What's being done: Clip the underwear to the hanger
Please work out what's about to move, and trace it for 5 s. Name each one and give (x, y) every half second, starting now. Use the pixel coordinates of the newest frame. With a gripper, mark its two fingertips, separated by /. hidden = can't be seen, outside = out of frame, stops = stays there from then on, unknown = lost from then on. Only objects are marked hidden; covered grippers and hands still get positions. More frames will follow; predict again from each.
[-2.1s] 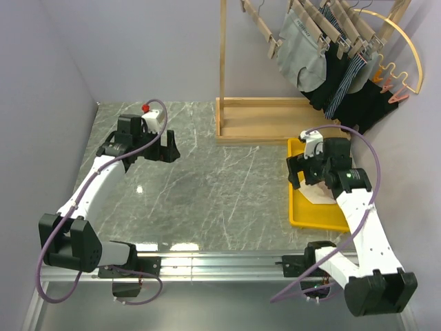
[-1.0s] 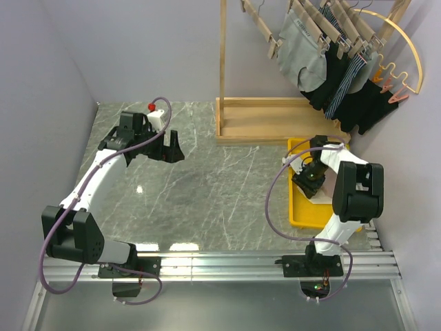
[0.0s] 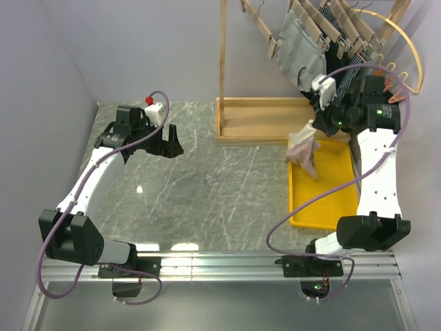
pink underwear with cream waistband: (303, 149) (263, 172) (235, 196) (236, 201) (236, 179) (234, 143) (228, 152) (224, 166) (219, 168) (215, 184) (215, 195)
robot's left gripper: (164, 146)/(183, 151) (166, 138)/(184, 145) (183, 161)/(194, 172) (204, 183)/(210, 189) (213, 185)/(215, 186) (189, 128)/(189, 128) (191, 142)/(191, 142) (182, 130)/(182, 130) (175, 145)/(175, 145) (179, 205)/(179, 205) (188, 190)/(188, 198)
robot's right gripper: (312, 125)/(312, 125) (267, 126)/(267, 126) (261, 184)/(261, 184) (266, 193)/(266, 193) (265, 191)/(265, 191) (277, 130)/(277, 130) (269, 143)/(269, 143) (262, 123)/(262, 123) (255, 143)/(255, 143) (255, 197)/(255, 197) (254, 200)/(261, 192)

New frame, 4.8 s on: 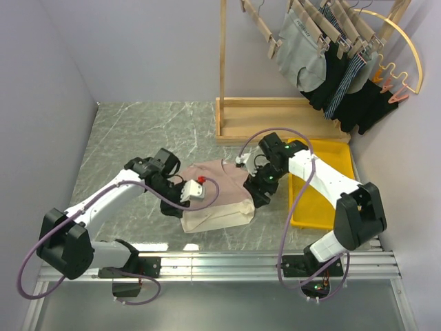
pink underwear with cream waistband: (215, 195) (215, 195) (215, 195) (215, 195) (213, 195) (209, 198) (205, 200) (206, 202) (219, 207) (228, 213) (226, 219)
robot's left gripper: (183, 208)/(182, 216) (190, 176)/(191, 183) (196, 212)/(195, 223) (192, 217)/(190, 227) (185, 223)/(185, 225) (185, 233)/(184, 234) (213, 218)/(211, 227) (189, 215)/(187, 221) (236, 233)/(233, 239) (215, 174)/(216, 180) (193, 205)/(193, 209)
robot's right gripper: (256, 207)/(261, 194) (255, 195)/(262, 193) (256, 200)/(261, 200) (254, 199)/(260, 200) (252, 195)/(252, 195) (246, 184)/(246, 184) (237, 165)/(245, 164) (253, 174)/(261, 175) (266, 170)/(273, 171) (270, 169)/(275, 170) (268, 179)/(272, 179)

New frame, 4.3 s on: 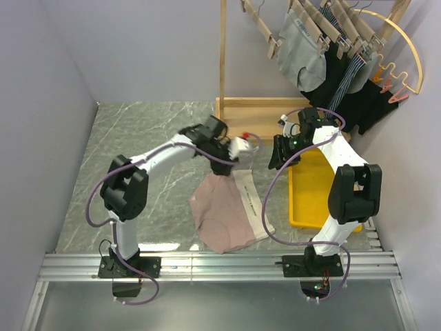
pink underwear with cream waistband: (229, 211) (227, 217) (225, 222) (223, 227) (223, 227) (223, 227) (216, 218) (206, 208) stops
robot's left gripper: (229, 169)/(231, 176) (203, 192)/(203, 197) (195, 232)/(194, 239) (197, 179)/(201, 184) (203, 185)/(204, 186) (202, 184)/(205, 184) (202, 185)/(202, 185) (172, 176)/(173, 176) (163, 175)/(171, 174) (164, 180)/(171, 182) (186, 217)/(184, 231)
robot's right gripper: (269, 168)/(276, 169) (270, 177)/(274, 178) (264, 182)/(268, 182) (269, 188)/(273, 187) (265, 203)/(271, 202) (264, 201)/(269, 200) (263, 199)/(268, 198) (251, 181)/(256, 181) (240, 183)/(245, 183) (249, 174)/(249, 174) (243, 171)/(246, 170)

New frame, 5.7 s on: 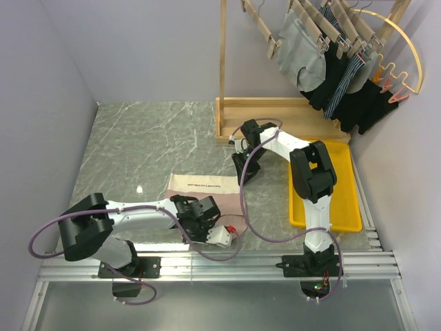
wooden clip hanger: (260, 26) (260, 26) (260, 26) (260, 26) (260, 24) (259, 18) (264, 23) (260, 63) (229, 126) (221, 146) (217, 158)
robot's left gripper: (196, 240)/(196, 241) (208, 231)/(204, 248) (194, 166)/(203, 184) (190, 153)/(201, 168) (187, 155)/(199, 169) (186, 154)/(198, 168) (185, 154)/(198, 168) (187, 153)/(199, 167) (169, 129)/(182, 144) (174, 143)/(183, 161) (179, 154)/(185, 172)
robot's right gripper: (240, 185)/(242, 184) (242, 183)/(249, 181) (262, 100)/(280, 92) (260, 67)/(278, 67) (260, 54)/(274, 55) (266, 44)/(269, 44) (273, 41)/(277, 40) (275, 85)/(278, 84) (250, 139)/(252, 138) (247, 157)/(248, 155) (246, 162)/(247, 159)

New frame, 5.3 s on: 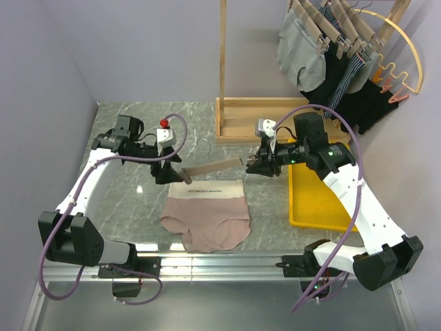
robot's left gripper: (181, 161)/(183, 179) (184, 174)/(181, 192) (184, 178)/(183, 184) (181, 169)/(181, 175) (182, 172)/(184, 175) (184, 173)/(185, 177) (183, 171)/(185, 174) (180, 160)/(187, 167) (181, 159)/(186, 163) (180, 161)/(186, 165) (182, 163)/(184, 165)
robot's right gripper: (246, 170)/(246, 166) (245, 172)/(245, 168) (244, 172)/(244, 168) (248, 164)/(255, 145) (237, 162)/(242, 138) (224, 173)/(221, 151) (219, 162)/(218, 161) (219, 158)/(219, 153) stops

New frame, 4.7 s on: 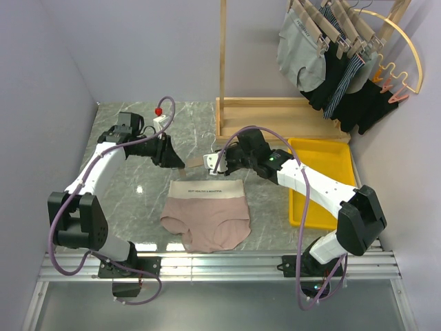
wooden clip hanger: (212, 158) (211, 158) (208, 159) (206, 157) (203, 157) (203, 158) (203, 159) (203, 159) (203, 158) (203, 158) (206, 161)
robot's left gripper: (182, 163)/(185, 165) (182, 162)/(184, 164) (179, 159)/(182, 159) (177, 158)/(179, 158) (164, 157)/(172, 158) (161, 172)/(168, 174) (169, 182)/(174, 182) (166, 163)/(174, 164) (160, 154)/(170, 156) (156, 151)/(166, 152) (154, 150)/(165, 150)
robot's right gripper: (220, 159)/(219, 153) (221, 161)/(220, 148) (218, 164)/(220, 148) (209, 169)/(211, 158) (203, 173)/(207, 164) (196, 175)/(200, 169) (190, 173)/(194, 169) (192, 169)/(198, 157) (190, 161)/(191, 146) (193, 166)/(192, 156) (198, 170)/(196, 162)

